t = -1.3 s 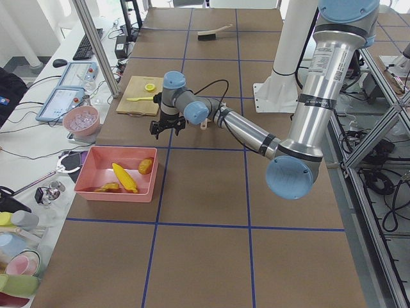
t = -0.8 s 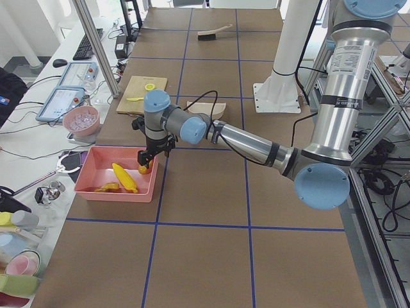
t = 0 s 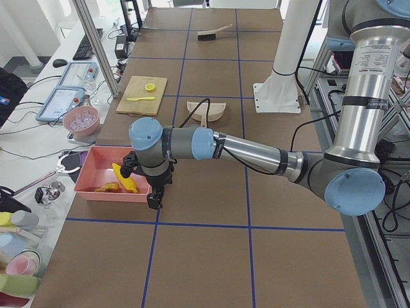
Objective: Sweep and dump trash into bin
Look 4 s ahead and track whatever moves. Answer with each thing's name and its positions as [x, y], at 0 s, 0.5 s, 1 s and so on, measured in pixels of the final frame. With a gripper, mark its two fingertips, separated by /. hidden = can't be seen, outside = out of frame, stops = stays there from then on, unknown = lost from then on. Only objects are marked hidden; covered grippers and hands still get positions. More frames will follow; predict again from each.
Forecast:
robot's left gripper: [157, 205]/[167, 183] [183, 228]/[189, 204] [190, 235]/[193, 211] [187, 234]/[190, 210] [184, 230]/[187, 206] [183, 229]/[187, 205] stops

